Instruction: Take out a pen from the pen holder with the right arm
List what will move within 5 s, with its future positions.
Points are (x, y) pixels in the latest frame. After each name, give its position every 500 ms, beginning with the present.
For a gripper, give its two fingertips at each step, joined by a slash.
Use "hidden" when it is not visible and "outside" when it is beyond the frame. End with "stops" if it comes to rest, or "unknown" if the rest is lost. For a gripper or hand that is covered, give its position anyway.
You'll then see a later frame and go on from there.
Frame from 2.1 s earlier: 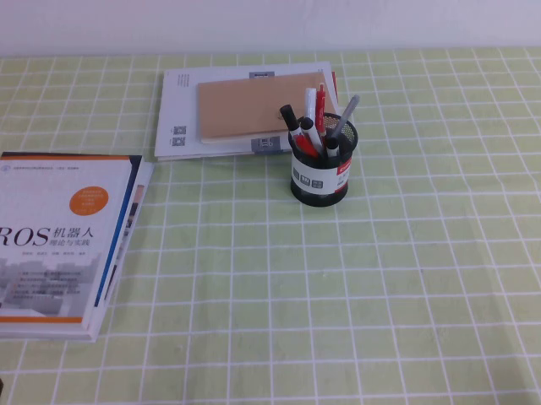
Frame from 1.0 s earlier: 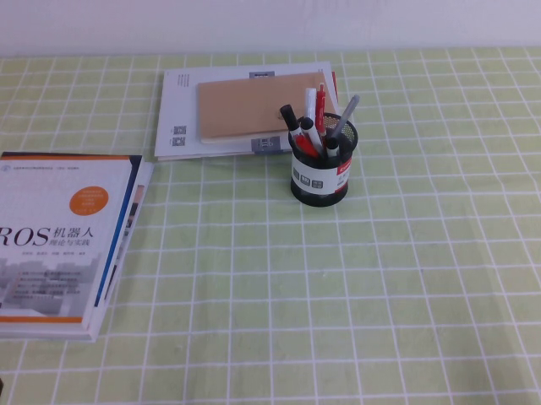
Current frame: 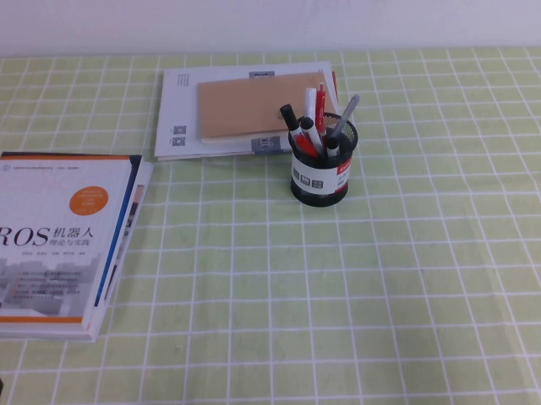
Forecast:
black robot gripper: outside (484, 207)/(501, 199) (393, 174)/(427, 160) (349, 178)/(391, 154) (326, 162)/(361, 142) (320, 151)/(347, 135) (320, 151)/(342, 136) (318, 149)/(339, 134) (316, 144)/(337, 131) (313, 145)/(338, 129) (313, 148)/(340, 130)

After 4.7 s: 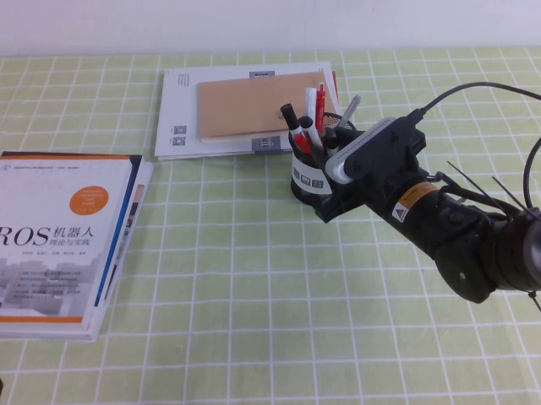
white marker with black cap: (328, 165) (328, 165) (328, 164) (325, 163) (333, 121) (400, 68) (385, 230) (362, 263) (342, 288) stops
black robot gripper: (313, 147)/(340, 129) (314, 149)/(340, 130) (315, 146)/(334, 131) (317, 141)/(327, 131) (330, 89)/(347, 78) (402, 25)/(424, 12) (382, 165)/(408, 152) (351, 202)/(371, 195) (329, 228)/(345, 227) (342, 209)/(361, 212) (356, 190)/(377, 198)

